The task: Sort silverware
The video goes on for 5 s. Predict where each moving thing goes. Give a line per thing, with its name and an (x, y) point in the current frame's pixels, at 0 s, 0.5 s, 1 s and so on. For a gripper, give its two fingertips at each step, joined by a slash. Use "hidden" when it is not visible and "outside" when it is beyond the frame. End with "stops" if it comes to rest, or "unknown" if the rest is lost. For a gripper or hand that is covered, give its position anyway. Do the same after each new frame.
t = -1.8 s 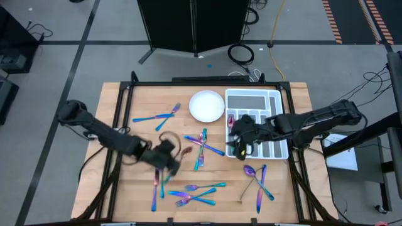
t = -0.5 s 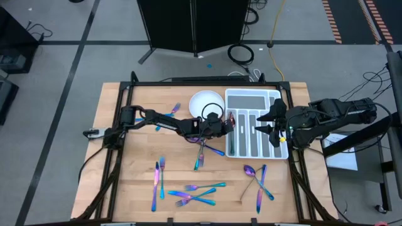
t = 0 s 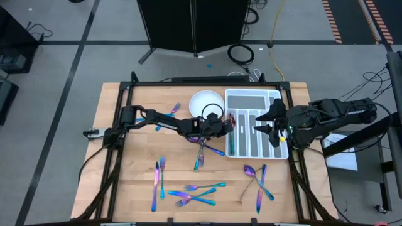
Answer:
robot's left gripper: (231, 130)/(231, 130) (230, 131)/(232, 130) (235, 124)/(237, 123) (198, 137)/(200, 139) (194, 144)/(197, 146) (197, 147)/(199, 149) (199, 146)/(202, 148) (200, 149)/(202, 151) (200, 151)/(200, 151) (201, 146)/(202, 147) (200, 146)/(201, 147)
robot's right gripper: (254, 128)/(255, 120) (253, 128)/(255, 120) (253, 128)/(255, 120) (247, 133)/(249, 126) (232, 140)/(234, 133) stops

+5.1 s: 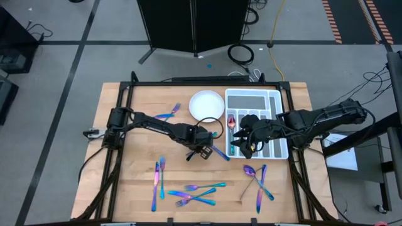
iridescent spoon with teal handle: (201, 144) (201, 146) (200, 146) (197, 146) (192, 144) (192, 143) (192, 142) (181, 139) (179, 127) (222, 124) (232, 134)
purple-blue iridescent knife: (211, 147) (211, 147) (212, 148) (213, 149) (215, 150) stops
robot's left gripper: (199, 146)/(201, 147) (199, 146)/(201, 148) (200, 148)/(200, 148) (196, 146)/(196, 146) (188, 144)/(188, 144) (191, 143)/(191, 144) (191, 142)/(192, 144) (179, 140)/(179, 140) (176, 129)/(176, 129) (224, 127)/(224, 127) (234, 135)/(234, 135)

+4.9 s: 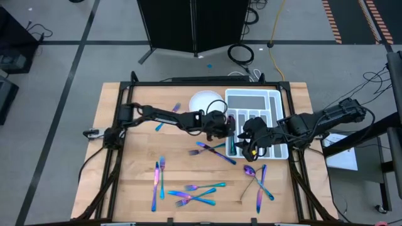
robot's left gripper: (234, 135)/(234, 135) (236, 135)/(236, 134) (233, 132)/(236, 131) (232, 127)/(235, 127) (211, 97)/(214, 99) (207, 96)/(209, 99) (199, 102)/(201, 104) (200, 100)/(202, 101) (200, 100)/(202, 102) (201, 103)/(202, 106) (201, 108)/(202, 111)
robot's right gripper: (235, 144)/(238, 137) (235, 144)/(238, 137) (235, 144)/(238, 137) (237, 146)/(240, 140) (242, 149)/(246, 145) (236, 150)/(240, 146) (236, 151)/(241, 148) (237, 152)/(237, 151) (248, 146)/(248, 146) (241, 146)/(241, 146) (241, 147)/(241, 147)

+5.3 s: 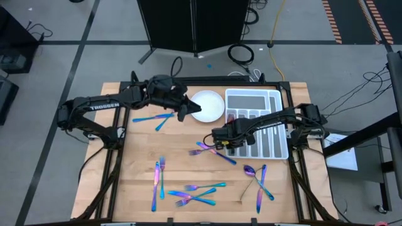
large iridescent spoon: (258, 181) (258, 181) (258, 181) (258, 181) (258, 181) (260, 181) (256, 176) (249, 170) (242, 156) (235, 154) (228, 156)
robot's left gripper: (200, 108)/(201, 110) (200, 107)/(201, 110) (200, 116)/(200, 119) (216, 125)/(216, 128) (220, 130)/(220, 132) (221, 128)/(221, 131) (221, 128)/(221, 131) (221, 131)/(219, 134) (227, 141)/(225, 144) (228, 142)/(226, 145) (225, 148)/(221, 151)
robot's right gripper: (231, 145)/(233, 145) (230, 143)/(236, 141) (239, 166)/(244, 162) (255, 181)/(258, 177) (256, 180)/(260, 176) (258, 182)/(260, 179) (257, 180)/(257, 179) (247, 170)/(247, 170) (240, 156)/(240, 156) (233, 150)/(233, 150) (226, 157)/(226, 157)

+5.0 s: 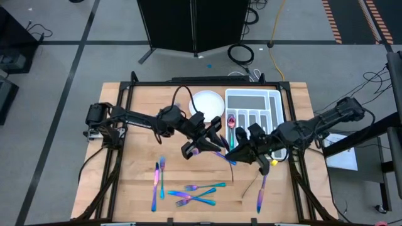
large iridescent spoon: (228, 156) (224, 159) (221, 160) (222, 163) (221, 163) (217, 163) (221, 153) (230, 137) (232, 131) stops
robot's left gripper: (225, 148)/(221, 151) (222, 152)/(218, 155) (221, 151)/(216, 155) (220, 150)/(216, 153) (218, 149)/(215, 151) (216, 150)/(216, 150) (221, 134)/(221, 134) (226, 116)/(226, 116) (231, 118)/(231, 118) (230, 120)/(230, 120) (229, 121)/(231, 122)
robot's right gripper: (226, 157)/(226, 157) (219, 160)/(219, 160) (218, 159)/(218, 159) (220, 163)/(220, 163) (219, 163)/(219, 163) (221, 164)/(218, 162) (230, 147)/(229, 141) (245, 146)/(247, 140) (242, 150)/(244, 144) (242, 150)/(244, 145) (241, 153)/(243, 148)

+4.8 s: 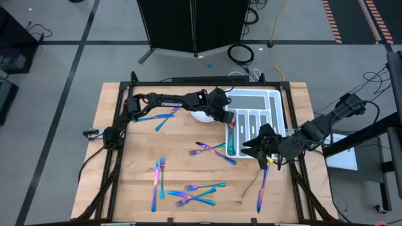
robot's left gripper: (229, 121)/(231, 122) (229, 123)/(231, 124) (193, 152)/(193, 156) (173, 175)/(174, 179) (158, 136)/(160, 140) (161, 122)/(162, 125) (156, 112)/(158, 115) (146, 119)/(146, 122) (148, 116)/(148, 119) (148, 117)/(148, 120) (149, 119)/(149, 119)
robot's right gripper: (241, 150)/(243, 145) (240, 160)/(242, 154) (240, 171)/(241, 165) (237, 175)/(238, 166) (231, 167)/(232, 159) (219, 140)/(222, 134) (214, 128)/(217, 124) (217, 123)/(220, 119) (222, 126)/(224, 121) stops

